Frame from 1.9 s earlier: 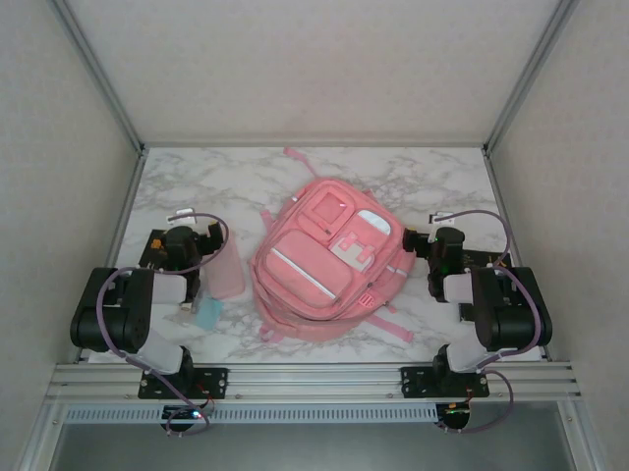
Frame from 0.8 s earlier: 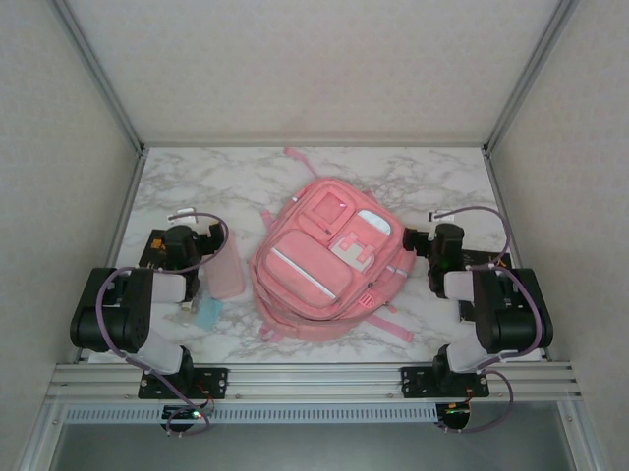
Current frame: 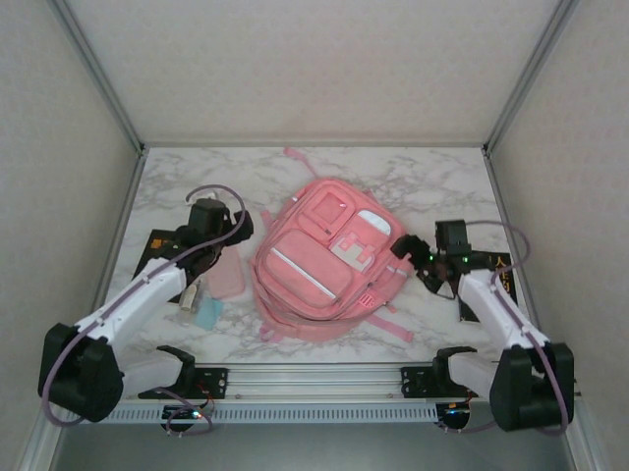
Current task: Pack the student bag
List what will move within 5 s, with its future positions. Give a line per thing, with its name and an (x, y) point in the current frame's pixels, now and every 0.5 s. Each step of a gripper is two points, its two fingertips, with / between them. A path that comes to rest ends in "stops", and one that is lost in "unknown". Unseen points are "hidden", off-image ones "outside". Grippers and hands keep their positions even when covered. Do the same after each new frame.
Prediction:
pink backpack: (331, 259) (331, 259) (342, 245) (342, 212) (329, 194) (314, 186) (314, 186) (314, 186) (318, 184) (330, 184) (336, 184)
robot's left gripper: (200, 223)/(234, 210) (245, 279)/(276, 267) (273, 239)/(302, 226) (278, 181)/(311, 176) (277, 216)/(311, 216) (315, 237)/(338, 238) (317, 225)/(333, 226) (331, 227)/(332, 227) (319, 230)/(320, 230) (302, 229)/(303, 230) (313, 236)/(314, 237)
robot's right gripper: (401, 241)/(419, 269) (386, 258)/(396, 285) (389, 264)/(389, 264) (372, 243)/(372, 244) (355, 220)/(355, 221) (345, 212)/(345, 213) (345, 212)/(345, 213) (346, 212)/(346, 212) (355, 210)/(355, 211) (367, 204)/(368, 204) (385, 188)/(390, 198)

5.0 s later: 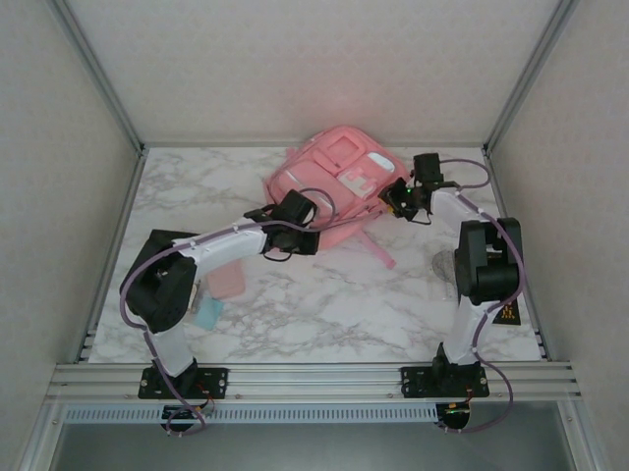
pink backpack: (336, 184) (342, 187) (344, 191) (343, 192) (342, 192) (333, 190) (337, 191) (338, 192) (341, 192) (339, 192) (318, 191)
robot's left gripper: (313, 236)/(314, 236) (336, 230)/(337, 230) (344, 242)/(345, 242) (328, 251)/(329, 251) (315, 243)/(316, 243) (335, 251)/(336, 251) (359, 238)/(360, 238) (357, 250)/(358, 250) (318, 242)/(319, 242) (314, 243)/(315, 243) (340, 252)/(341, 252)
robot's right gripper: (385, 189)/(390, 198) (388, 201)/(396, 226) (356, 214)/(362, 238) (359, 230)/(359, 231) (365, 219)/(366, 219) (379, 189)/(391, 204) (385, 212)/(395, 234) (363, 232)/(364, 235) (369, 228)/(369, 229) (377, 218)/(378, 218) (376, 194)/(392, 211)

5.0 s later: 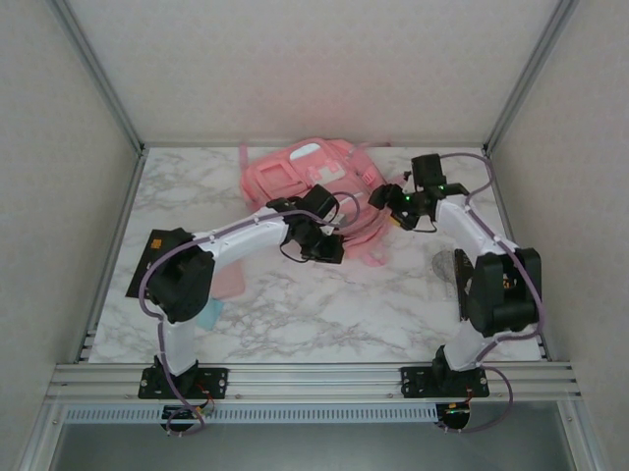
black book with portrait: (487, 287) (487, 287) (487, 287) (487, 287) (487, 287) (487, 287) (487, 287) (487, 287) (468, 274) (439, 257) (438, 256)
robot's left gripper: (340, 252)/(341, 252) (349, 245)/(350, 245) (309, 247)/(310, 247) (260, 222)/(261, 222) (223, 212)/(253, 210) (249, 215)/(284, 210) (309, 232)/(342, 232) (324, 238)/(355, 239) (327, 238)/(358, 238) (344, 235)/(374, 235) (395, 237)/(414, 238)
robot's right gripper: (376, 194)/(392, 210) (362, 219)/(370, 239) (362, 228)/(362, 230) (360, 225)/(361, 227) (355, 209)/(369, 228) (446, 211)/(473, 236) (493, 241)/(510, 272) (509, 265)/(523, 296) (481, 254)/(494, 285) (452, 241)/(468, 271) (459, 244)/(476, 271)

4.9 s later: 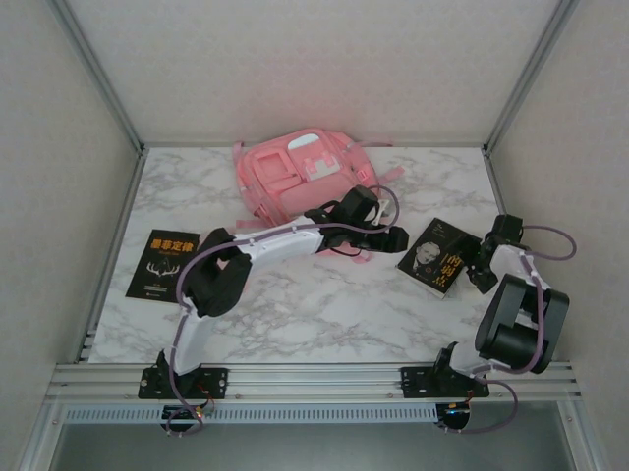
black book with portrait: (439, 257) (434, 251) (430, 245) (426, 242) (419, 218) (388, 201) (376, 197) (354, 189) (329, 180) (351, 180) (389, 178)
robot's left gripper: (388, 235)/(410, 236) (402, 255)/(420, 257) (403, 255)/(421, 257) (394, 248)/(421, 250) (347, 187)/(374, 179) (360, 194)/(376, 182) (362, 184)/(364, 182) (323, 174)/(325, 171) (313, 173)/(314, 170) (311, 179)/(313, 166) (303, 183)/(332, 178)
robot's right gripper: (462, 246)/(479, 275) (449, 234)/(460, 257) (448, 235)/(454, 248) (448, 243)/(448, 244) (453, 210)/(453, 211) (411, 189)/(411, 190) (405, 184)/(408, 194) (371, 197)/(378, 226) (329, 189)/(328, 218) (340, 188)/(340, 190) (398, 186)/(398, 189)

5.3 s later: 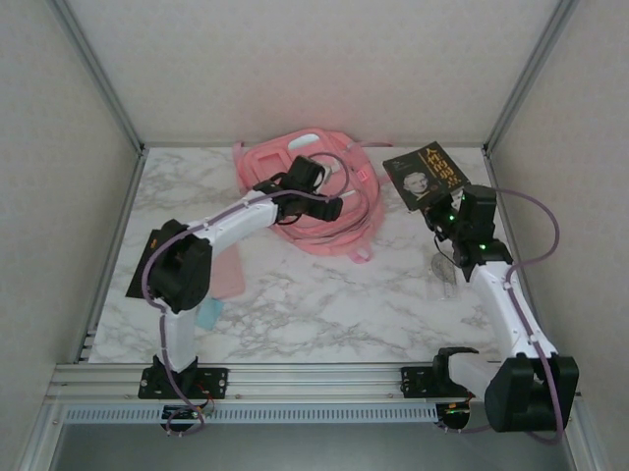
pink backpack: (312, 190) (312, 190) (315, 189) (319, 188) (323, 186) stops
black book with portrait: (427, 177) (429, 194) (411, 196) (392, 197) (374, 198) hidden hidden hidden hidden hidden hidden
robot's left gripper: (304, 190)/(334, 198) (312, 205)/(327, 216) (321, 202)/(322, 202) (321, 154)/(322, 154) (333, 154)/(334, 154) (334, 154)/(335, 154) (335, 160)/(335, 160) (331, 168)/(342, 165) (250, 178)/(281, 168) (159, 241)/(186, 217) (122, 265)/(143, 237)
robot's right gripper: (428, 189)/(428, 193) (432, 206)/(433, 209) (439, 209)/(439, 212) (423, 216)/(424, 219) (376, 209)/(377, 212) (332, 181)/(333, 183) (336, 182)/(344, 201) (384, 193)/(404, 212) (349, 198)/(373, 213) (275, 216)/(297, 225) (229, 233)/(245, 239)

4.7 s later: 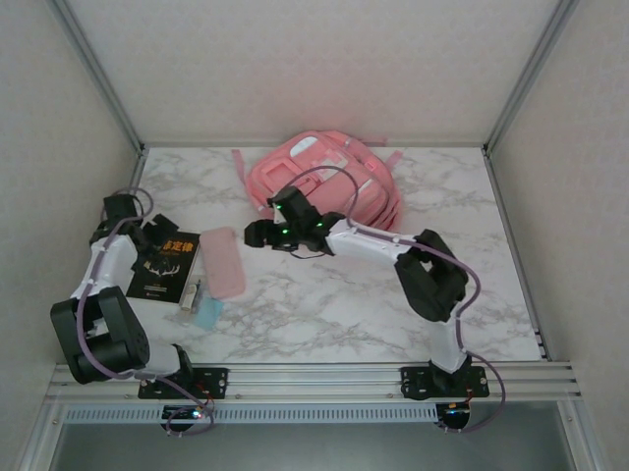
black book with antlers: (164, 266) (170, 265) (181, 266) (208, 268) (208, 268) (208, 268) (204, 268) (201, 267) (201, 266) (203, 263) (220, 228)
pink pencil case: (222, 263) (226, 262) (237, 261) (263, 256) (263, 256) (267, 253) (269, 252) stops
small clear glue bottle: (190, 297) (196, 297) (211, 296) (248, 293) (248, 293) (248, 293) (248, 293) (248, 293) (248, 293) (248, 293) (255, 293)
light blue sticky note pad: (208, 313) (216, 313) (232, 312) (272, 306) stops
robot's left gripper: (137, 258)/(159, 229) (126, 274)/(148, 247) (155, 275)/(177, 248) (169, 272)/(190, 244) (161, 280)/(185, 254) (166, 283)/(189, 258) (166, 284)/(189, 258) (166, 284)/(189, 258) (166, 283)/(189, 258) (161, 269)/(184, 242) (176, 251)/(191, 222)
robot's right gripper: (244, 226)/(262, 233) (228, 232)/(245, 238) (232, 230)/(249, 236) (234, 233)/(245, 237) (222, 251)/(232, 254) (220, 250)/(236, 253) (213, 252)/(227, 254) (207, 244)/(216, 247) (207, 247)/(213, 250) (215, 245)/(215, 245) (233, 207)/(233, 207)

